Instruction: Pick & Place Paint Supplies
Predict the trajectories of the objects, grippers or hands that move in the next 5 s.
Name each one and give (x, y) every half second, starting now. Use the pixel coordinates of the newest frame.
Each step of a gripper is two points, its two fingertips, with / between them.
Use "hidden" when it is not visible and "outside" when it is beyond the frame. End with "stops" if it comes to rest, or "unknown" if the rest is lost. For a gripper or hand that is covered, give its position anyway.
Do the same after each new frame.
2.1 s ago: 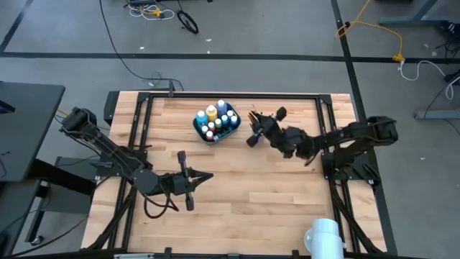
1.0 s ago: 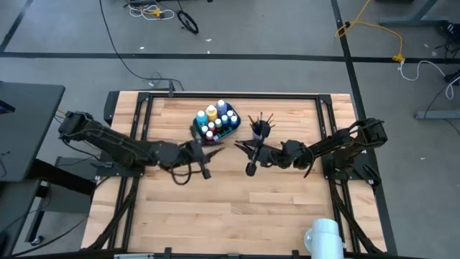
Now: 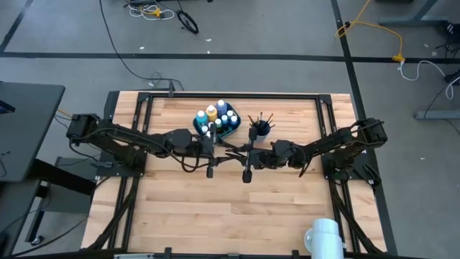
thin dark paintbrush: (234, 152) (236, 153) (239, 151) (237, 146) (236, 147) (235, 148) (242, 140) (250, 130) (257, 121) (256, 120) (259, 124)
robot's left gripper: (237, 148)/(236, 158) (236, 155)/(236, 156) (236, 150)/(236, 151) (234, 145)/(234, 146) (232, 147)/(232, 148) (232, 148)/(232, 150) (229, 141)/(230, 147) (204, 137)/(205, 143) (205, 146)/(206, 150) stops
robot's right gripper: (225, 153)/(226, 151) (225, 155)/(225, 152) (231, 157)/(232, 149) (232, 152)/(234, 144) (230, 152)/(232, 147) (230, 149)/(230, 147) (232, 142)/(233, 141) (253, 122)/(254, 121) (255, 122)/(256, 121) (254, 118)/(255, 116) (252, 120)/(255, 117)

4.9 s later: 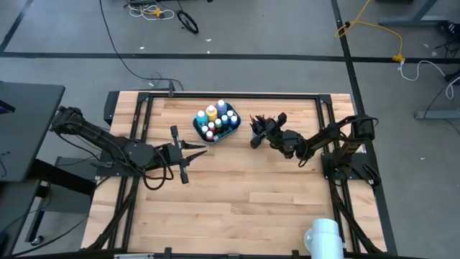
robot's left gripper: (206, 146)/(207, 150) (195, 140)/(196, 143) (182, 134)/(183, 137) (170, 131)/(172, 134) (169, 133)/(170, 136) (175, 142)/(176, 145) stops
robot's right gripper: (253, 119)/(255, 116) (254, 127)/(256, 124) (266, 152)/(266, 150) (285, 131)/(286, 129) (281, 150)/(282, 147) (287, 166)/(286, 164) (289, 170)/(288, 167) (287, 170)/(286, 168) (283, 162)/(283, 160) (282, 153)/(283, 151) (282, 153)/(283, 151)

